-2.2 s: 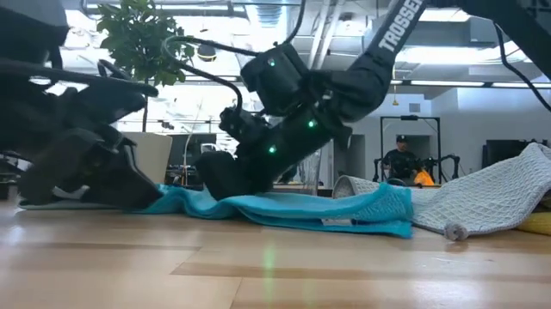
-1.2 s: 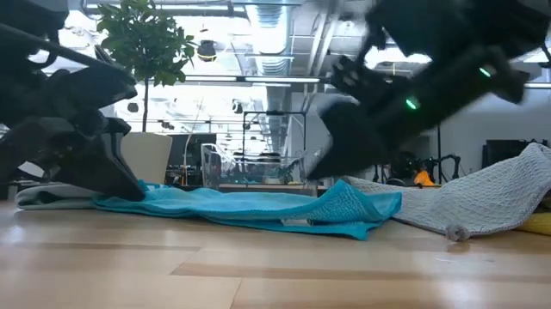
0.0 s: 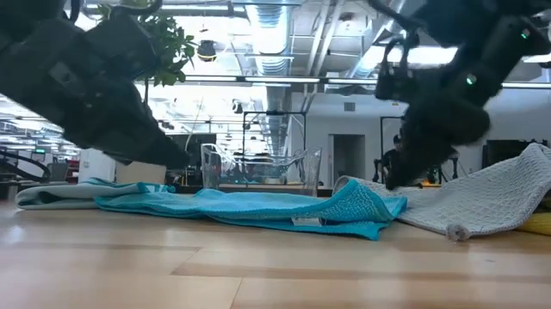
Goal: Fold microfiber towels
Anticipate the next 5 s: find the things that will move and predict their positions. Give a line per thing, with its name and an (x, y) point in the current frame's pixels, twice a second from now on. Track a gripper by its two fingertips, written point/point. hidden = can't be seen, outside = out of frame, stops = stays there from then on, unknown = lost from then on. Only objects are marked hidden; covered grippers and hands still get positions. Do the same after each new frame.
turquoise microfiber towel: (257, 209) (260, 209) (307, 191) (287, 186) (270, 185) (255, 189) (240, 194) (240, 194) (251, 196) stops
white waffle-weave towel: (472, 196) (474, 197) (472, 183) (454, 173) (439, 173) (428, 186) (418, 199) (422, 201) (461, 183) stops
robot's left gripper: (190, 164)/(190, 164) (192, 186)/(192, 186) (204, 226)/(204, 226) (204, 238)/(204, 238) (206, 238)/(206, 238) stops
robot's right gripper: (389, 190)/(389, 188) (405, 204)/(405, 203) (388, 143)/(388, 143) (341, 115)/(342, 115) (272, 137)/(273, 138) (239, 166)/(240, 167) (253, 128)/(262, 134) (381, 196)/(386, 194) (489, 128)/(497, 122) (366, 122)/(378, 130) (329, 174)/(358, 186)

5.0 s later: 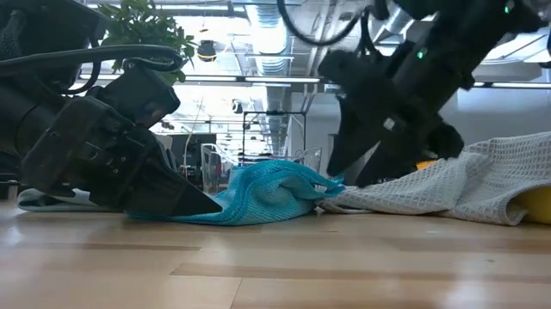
turquoise microfiber towel: (250, 196) (250, 196) (243, 191) (238, 190) (236, 196) (234, 197) (232, 197) (227, 198) (217, 199) (219, 199) (207, 186)
robot's left gripper: (207, 234)/(207, 234) (209, 230)/(209, 230) (209, 229)/(209, 229) (210, 229)/(210, 229) (180, 237)/(180, 237) (200, 223)/(200, 223) (200, 225)/(200, 225) (200, 224)/(200, 224) (180, 184)/(180, 184) (173, 190)/(173, 190) (219, 27)/(219, 27)
robot's right gripper: (329, 174)/(358, 186) (327, 186)/(343, 193) (290, 148)/(292, 148) (237, 111)/(248, 121) (240, 87)/(256, 104) (309, 155)/(329, 170) (298, 180)/(316, 192) (213, 108)/(228, 123) (258, 149)/(269, 151) (314, 211)/(321, 210) (318, 199)/(325, 201)

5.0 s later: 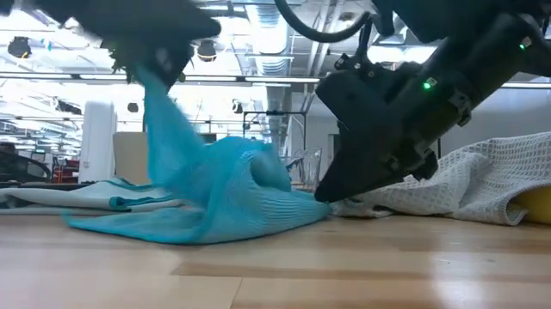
turquoise microfiber towel: (207, 186) (204, 198) (204, 198) (201, 203) (196, 212) (196, 214) (196, 214) (196, 214) (197, 213) (198, 211) (181, 204)
robot's left gripper: (219, 27)/(219, 27) (207, 171)/(207, 171) (201, 120)/(195, 100) (199, 214)/(195, 210) (255, 205)/(255, 204) (241, 32)/(241, 30) (214, 160)/(205, 165) (226, 186)/(210, 205) (238, 172)/(228, 186) (238, 170)/(238, 170) (100, 158)/(100, 158)
robot's right gripper: (318, 199)/(325, 201) (310, 195)/(317, 196) (312, 199)/(319, 200) (311, 197)/(317, 198) (300, 189)/(307, 191) (304, 194)/(310, 195) stops

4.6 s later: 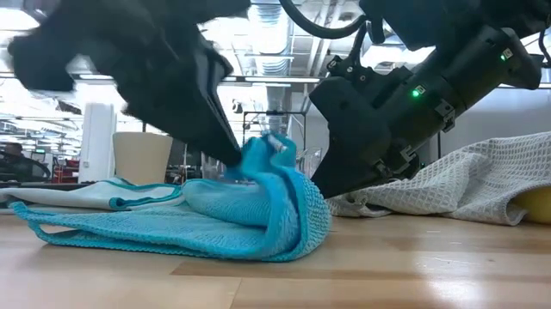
turquoise microfiber towel: (198, 210) (178, 203) (155, 212) (131, 222) (121, 227) (125, 225) (121, 222) (108, 214) (125, 214) stops
robot's left gripper: (234, 162)/(233, 162) (77, 159)/(77, 159) (5, 173)/outside outside (58, 23)/outside (159, 161)/(151, 163) (100, 232)/(100, 232) (38, 209)/(38, 210) (44, 57)/(41, 55) (90, 57)/(83, 54) (186, 136)/(158, 146)
robot's right gripper: (305, 197)/(311, 198) (306, 198)/(312, 198) (300, 191)/(306, 192) (245, 218)/(252, 220) (242, 221)/(249, 222) (241, 156)/(248, 158) (243, 229)/(251, 229) (244, 228)/(252, 229) (243, 225)/(250, 225) (223, 163)/(232, 166) (225, 181)/(239, 185)

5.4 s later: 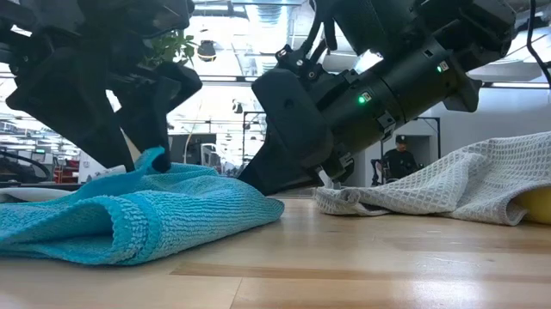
turquoise microfiber towel: (125, 214) (121, 211) (117, 212) (113, 213) (110, 213) (109, 213) (106, 214) stops
robot's left gripper: (164, 172)/(133, 178) (61, 120)/(59, 119) (26, 154)/(21, 155) outside (127, 100)/(125, 100) (19, 235)/(18, 235) outside outside stops
robot's right gripper: (233, 192)/(245, 194) (233, 192)/(245, 194) (232, 215)/(245, 215) (232, 213)/(244, 213) (231, 212)/(244, 213) (229, 207)/(241, 208) (161, 129)/(173, 133) (153, 168)/(165, 169) (153, 159)/(154, 159) (140, 181)/(156, 184) (149, 175)/(154, 176)

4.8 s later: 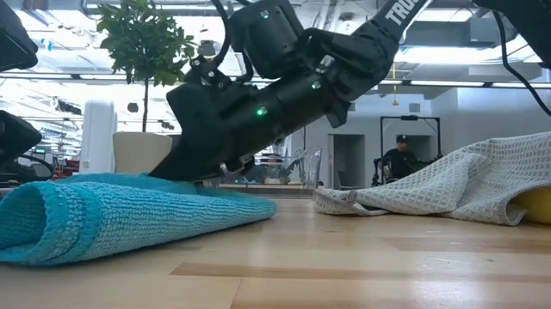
turquoise microfiber towel: (103, 216) (103, 216) (103, 216) (111, 215) (121, 214) (121, 214) (124, 214) stops
robot's left gripper: outside outside outside (38, 223)/(37, 224) (78, 161)/(77, 161) (204, 122)/(204, 122) (172, 266)/(172, 266) (185, 248)/(185, 248) (141, 23)/(141, 23) outside (42, 146)/(51, 136)
robot's right gripper: (149, 182)/(151, 182) (157, 172)/(166, 175) (148, 153)/(161, 160) (180, 119)/(186, 127) (211, 233)/(214, 231) (213, 234)/(216, 233) (207, 183)/(211, 184) (147, 100)/(156, 109) (164, 231)/(173, 229) (162, 67)/(171, 83) (195, 94)/(212, 108)

